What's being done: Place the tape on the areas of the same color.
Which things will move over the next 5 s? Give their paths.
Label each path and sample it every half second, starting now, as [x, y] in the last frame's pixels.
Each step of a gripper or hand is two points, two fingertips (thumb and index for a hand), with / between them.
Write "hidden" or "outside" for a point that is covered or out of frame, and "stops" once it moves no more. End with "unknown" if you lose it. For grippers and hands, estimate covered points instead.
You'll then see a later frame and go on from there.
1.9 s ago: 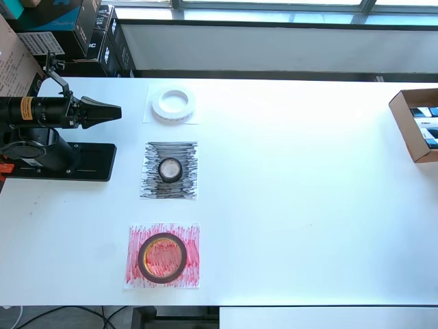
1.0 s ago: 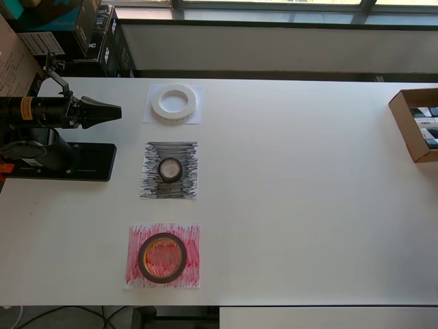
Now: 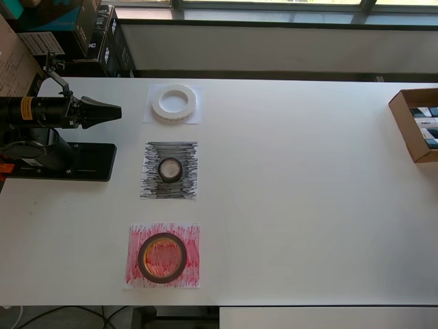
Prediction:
hand on the right: outside outside outside outside outside outside outside outside outside [108, 299]/[109, 312] [141, 275]/[145, 290]

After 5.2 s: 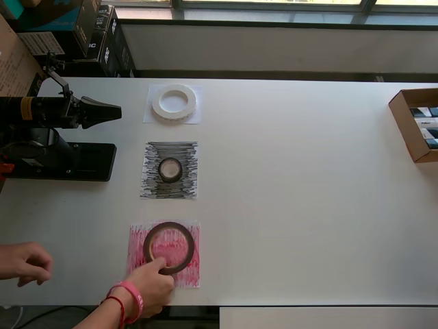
white tape roll: [174, 103] [174, 103] [174, 103] [174, 103] [244, 123] stops
dark red tape roll: [168, 248] [244, 192] stops
small black tape roll: [170, 170] [170, 170] [229, 242] [226, 251] stops
hand on the left: [49, 277]/[50, 269] [156, 185]/[169, 172] [205, 245]/[224, 235] outside outside outside outside outside outside outside outside
hand on the right: [163, 260]/[168, 276] [178, 251]/[181, 262] outside [163, 100]/[171, 105] [227, 117]/[234, 125] outside outside outside outside outside outside
robot's right gripper: [120, 112]/[120, 112] [120, 112]/[120, 112] [120, 112]/[120, 112] [120, 112]/[120, 112] [120, 112]/[120, 112] [120, 112]/[120, 112] [120, 112]/[120, 112] [120, 112]/[120, 112] [120, 112]/[120, 112] [119, 110]/[119, 110] [109, 72]/[109, 72]

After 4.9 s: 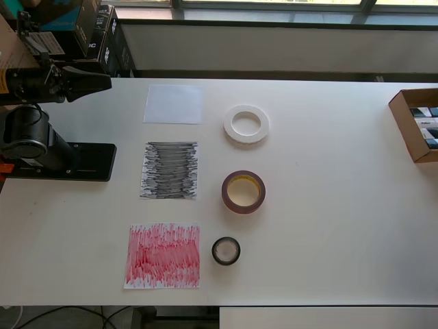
white tape roll: [246, 124] [246, 124] [246, 124] [246, 124] [246, 124] [246, 124] [246, 124] [246, 124] [246, 124] [245, 125] [238, 121]
robot's right gripper: [109, 82]/[109, 82] [134, 16]/[134, 16] [219, 9]/[219, 9] [257, 60]/[257, 60] [257, 111]/[257, 116] [253, 127]/[253, 136] [249, 124]/[251, 132] [247, 133]/[249, 141] [246, 136]/[247, 143] [244, 134]/[246, 142] [248, 134]/[249, 139]

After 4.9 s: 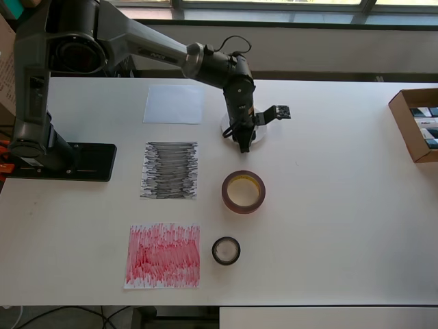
white tape roll: [244, 125] [214, 106] [184, 88] [178, 96] [176, 105] [173, 106] stops
robot's right gripper: [245, 137]/[246, 142] [233, 106]/[236, 111] [193, 89]/[196, 92] [184, 109]/[188, 112] [185, 110]/[188, 114] [179, 113]/[184, 117] [186, 105]/[191, 110] [205, 113]/[210, 121] [231, 161]/[232, 172] [234, 179]/[233, 191] [227, 195]/[225, 207]

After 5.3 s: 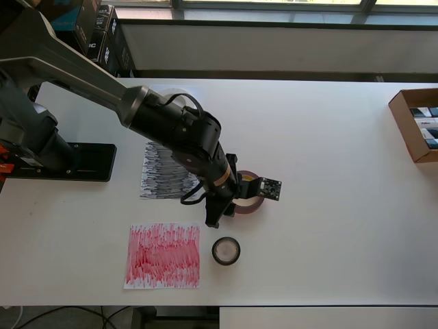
dark red tape roll: [244, 192] [244, 192] [244, 192] [242, 192] [240, 191] [233, 189] [206, 211] [179, 238] [157, 259] [159, 258] [161, 256]
robot's right gripper: [233, 198]/[231, 209] [246, 197]/[244, 208] [243, 200]/[241, 210] [238, 203]/[236, 212] [237, 206]/[236, 210] [235, 197]/[234, 201] [199, 234]/[197, 239] [153, 275]/[150, 280] [152, 280]/[150, 285] [158, 274]/[156, 279] [155, 273]/[153, 278]

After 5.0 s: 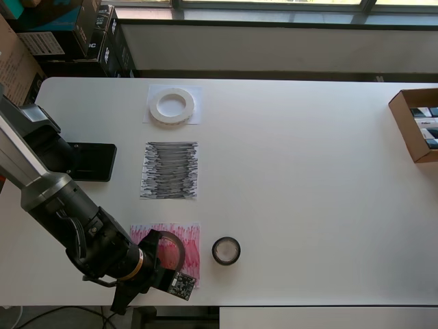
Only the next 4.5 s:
small black tape roll: [226, 251] [226, 251] [226, 251] [226, 251] [226, 251] [226, 251] [226, 251] [226, 251] [222, 254] [225, 268]
robot's right gripper: [155, 273]/[153, 278] [156, 274]/[155, 279] [157, 274]/[154, 279] [158, 271]/[153, 285] [197, 290]/[191, 308] [233, 249]/[229, 264] [223, 258]/[219, 271] [223, 258]/[219, 271] [219, 262]/[215, 273] [225, 271]/[224, 273]

